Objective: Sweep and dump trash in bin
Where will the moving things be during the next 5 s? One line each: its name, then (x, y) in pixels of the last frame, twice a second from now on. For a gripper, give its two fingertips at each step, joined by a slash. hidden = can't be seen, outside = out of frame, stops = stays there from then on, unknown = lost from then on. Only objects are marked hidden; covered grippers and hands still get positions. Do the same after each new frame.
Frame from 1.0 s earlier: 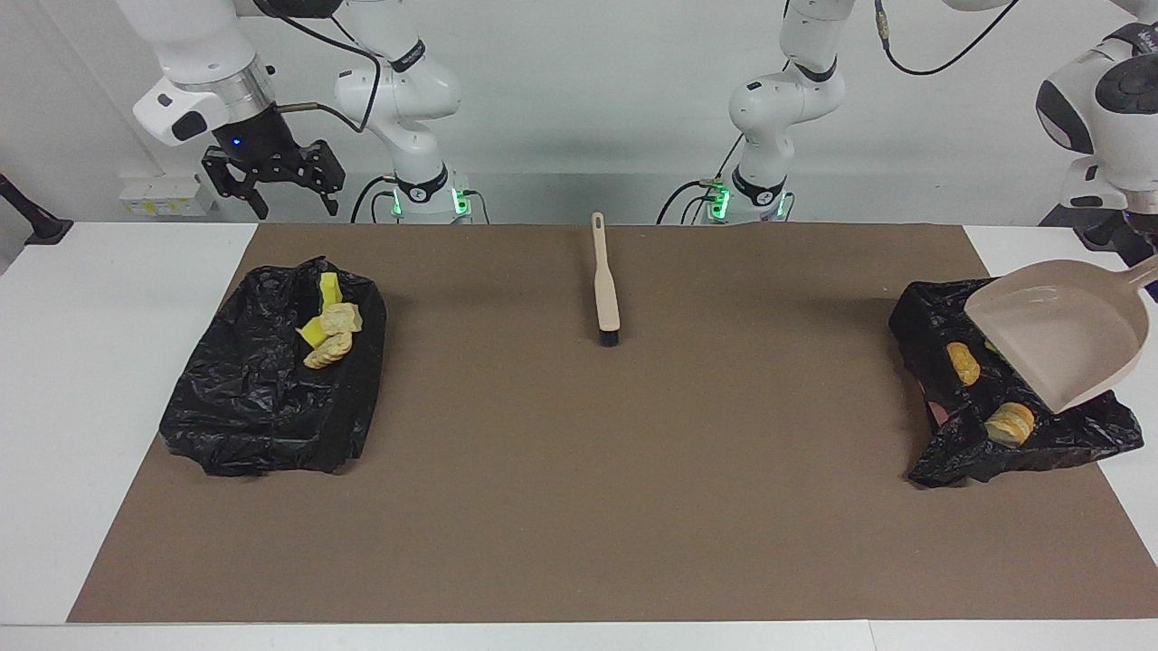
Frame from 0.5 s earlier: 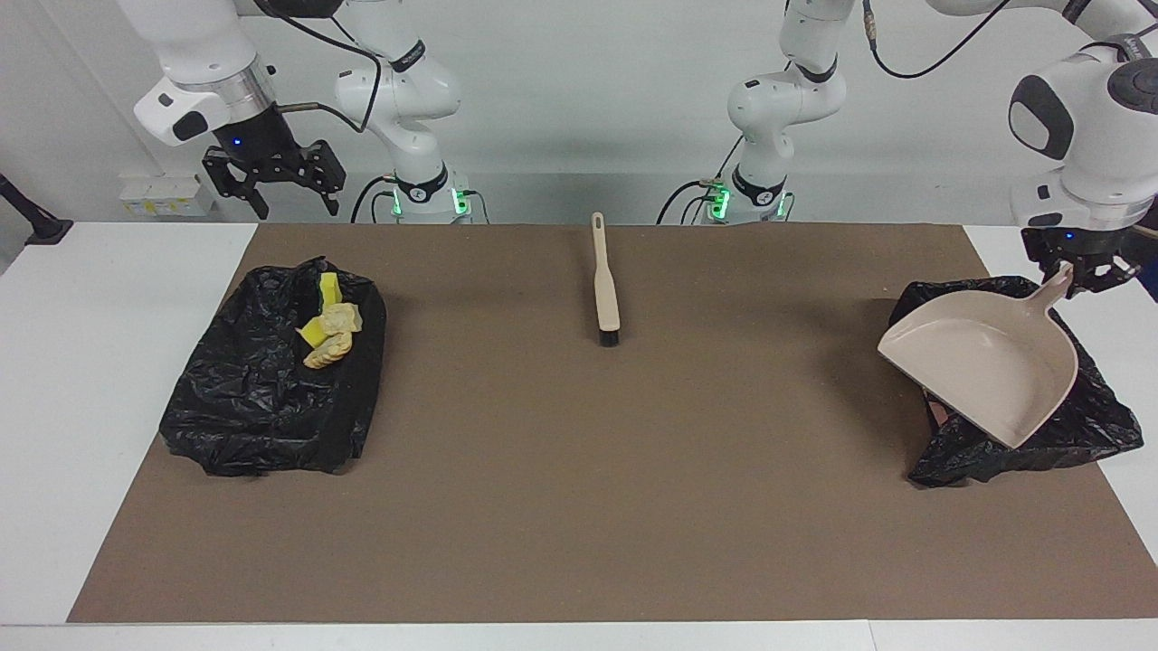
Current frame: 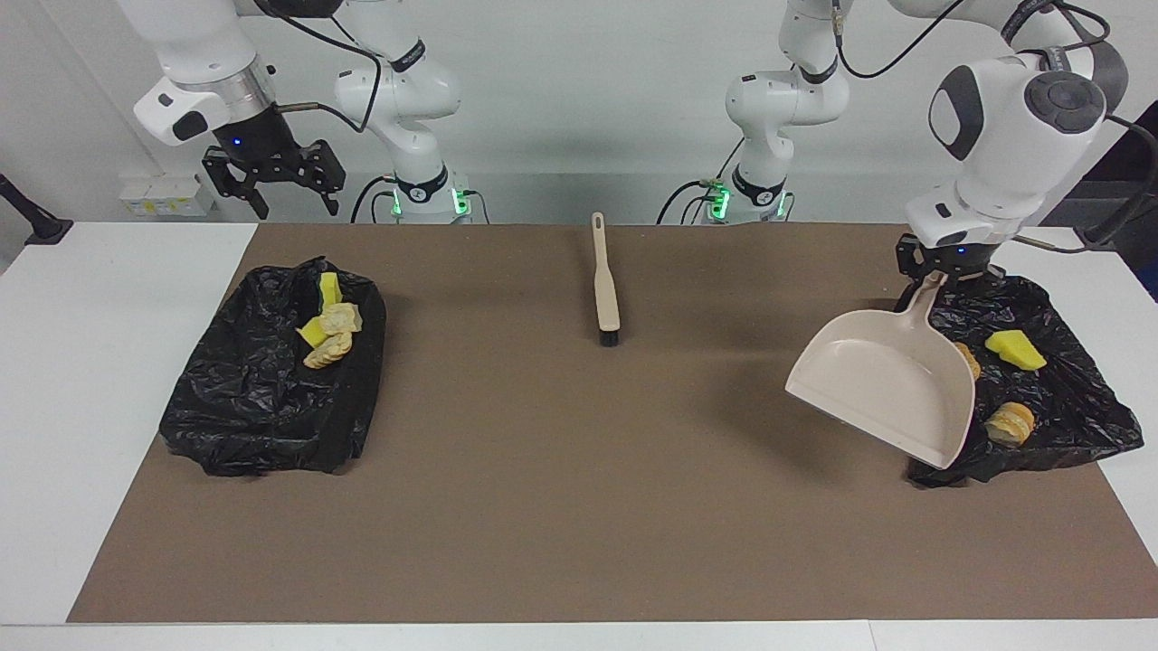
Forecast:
beige dustpan: (887, 374) (779, 373) (679, 390) (630, 426) (614, 439) stops
robot's left gripper: (916, 291)/(936, 299) (792, 286)/(811, 291) (686, 308)/(704, 312) (632, 345)/(649, 348) (610, 365)/(632, 367) (639, 365)/(692, 363) (762, 367)/(817, 363) (869, 341)/(927, 343) (915, 302)/(974, 303) (906, 259)/(967, 261) (903, 238)/(963, 241)

